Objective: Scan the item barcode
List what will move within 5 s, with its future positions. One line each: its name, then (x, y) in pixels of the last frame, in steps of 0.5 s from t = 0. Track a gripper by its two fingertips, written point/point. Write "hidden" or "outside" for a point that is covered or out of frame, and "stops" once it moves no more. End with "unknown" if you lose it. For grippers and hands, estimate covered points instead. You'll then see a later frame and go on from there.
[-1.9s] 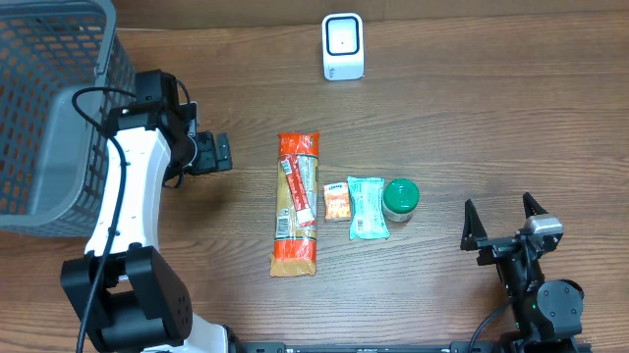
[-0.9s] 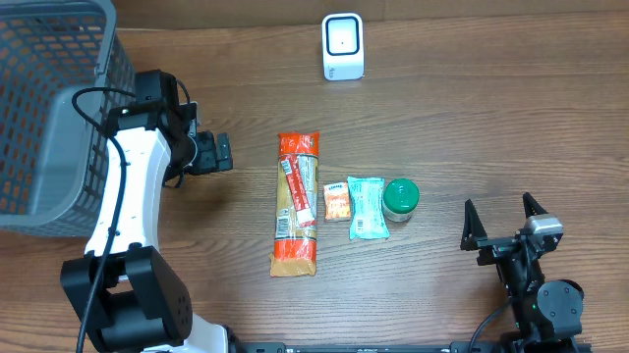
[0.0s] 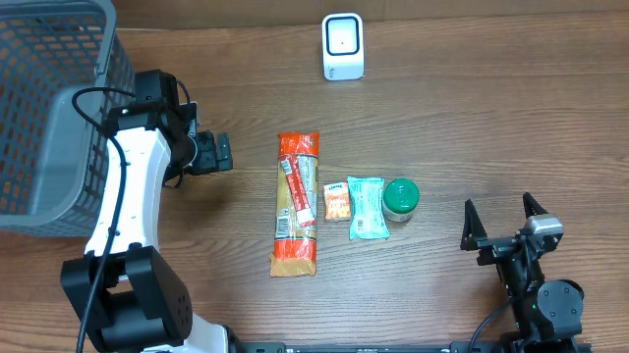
robot's right gripper: (469, 202)/(523, 194) (468, 203)/(521, 195) (488, 204)/(547, 195) (500, 194)/(559, 187) (467, 174)/(521, 169) (442, 179)/(472, 172) (438, 183)/(461, 181) (423, 182)/(450, 177) (392, 186)/(432, 181) (390, 189)/(438, 184) (386, 188)/(432, 183)

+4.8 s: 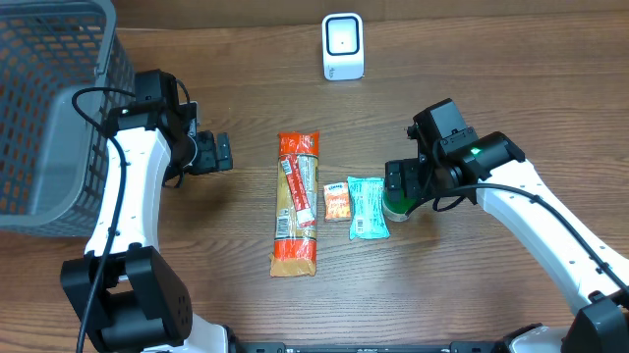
white jar with green lid: (400, 200) (400, 200) (400, 200) (403, 200) (406, 200) (410, 199) (413, 198) stops
robot's right gripper: (387, 188)/(434, 183) (385, 191)/(432, 186) (377, 206)/(423, 198) (386, 203)/(432, 192) (397, 200)/(444, 192) (397, 200)/(436, 196) (400, 201)/(431, 196) (405, 199)/(436, 193) (399, 198)/(445, 190) (397, 200)/(442, 192) (399, 206)/(443, 199)

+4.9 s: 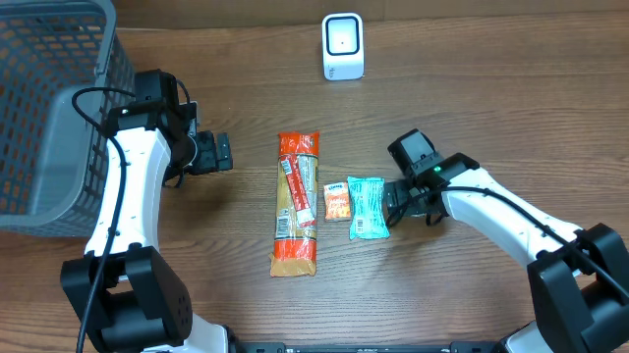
white jar with green lid: (417, 197) (417, 197) (417, 197) (418, 197) (419, 198) (409, 190) (392, 161) (367, 128) (345, 88) (334, 52) (331, 30)
robot's right gripper: (398, 205)/(442, 197) (403, 201)/(440, 195) (404, 198)/(437, 193) (407, 197)/(435, 193) (412, 205)/(440, 200) (394, 192)/(424, 187) (375, 151)/(407, 149) (354, 127)/(385, 125) (332, 86)/(361, 82) (324, 53)/(352, 46) (319, 21)/(348, 15)

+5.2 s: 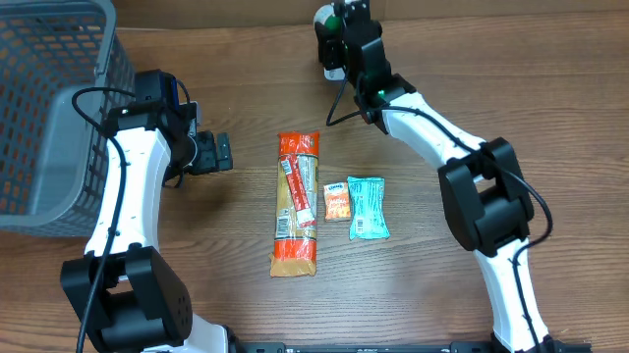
white jar with green lid: (329, 22) (349, 9) (344, 13) (344, 15) (346, 14) (349, 16) hidden (496, 135) (503, 160) stops
robot's right gripper: (323, 24)/(351, 19) (339, 4)/(367, 2) (336, 15)/(361, 13) (336, 15)/(361, 15) (336, 14)/(361, 14) (338, 23)/(363, 23) (432, 18)/(466, 22) (488, 138)/(516, 146) (492, 150)/(521, 158) (484, 147)/(530, 160) (485, 105)/(537, 118)

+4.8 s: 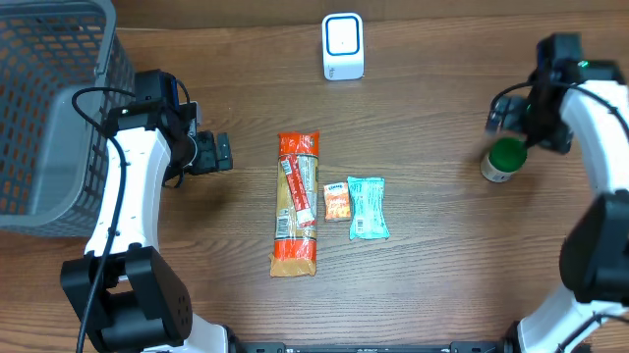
teal wipes packet: (368, 208) (368, 208) (368, 208) (381, 208) (395, 209) stops
robot's right gripper: (492, 126)/(540, 140) (427, 131)/(474, 136) (376, 183)/(380, 182) (386, 209)/(391, 208) (415, 211)/(421, 211) (396, 203)/(397, 203) (387, 219)/(387, 219) (385, 226)/(385, 226) (394, 220)/(396, 220) (391, 213)/(392, 212) (388, 210)/(395, 209)

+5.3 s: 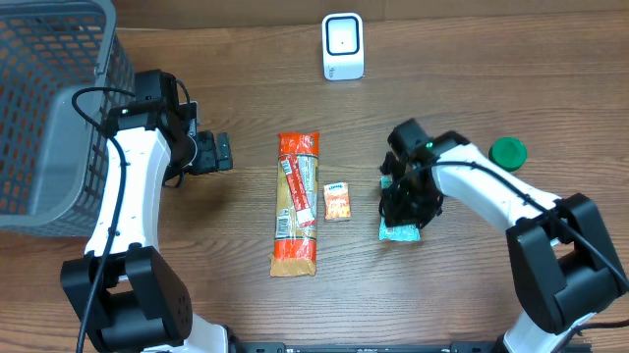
robot's left gripper: (182, 171)/(228, 161) (182, 171)/(228, 161) (182, 171)/(228, 161) (177, 140)/(223, 131) (227, 145)/(236, 141) (289, 168)/(295, 167) (362, 188)/(362, 188) (370, 213)/(371, 213) (370, 212)/(370, 212) (370, 198)/(370, 198) (375, 224)/(375, 224)
robot's right gripper: (389, 226)/(397, 224) (390, 237)/(391, 236) (376, 196)/(418, 194) (404, 195)/(431, 197) (408, 230)/(427, 233) (399, 238)/(418, 243) (417, 201)/(444, 209) (420, 196)/(447, 203) (412, 205)/(436, 211) (408, 203)/(436, 210) (408, 198)/(434, 205)

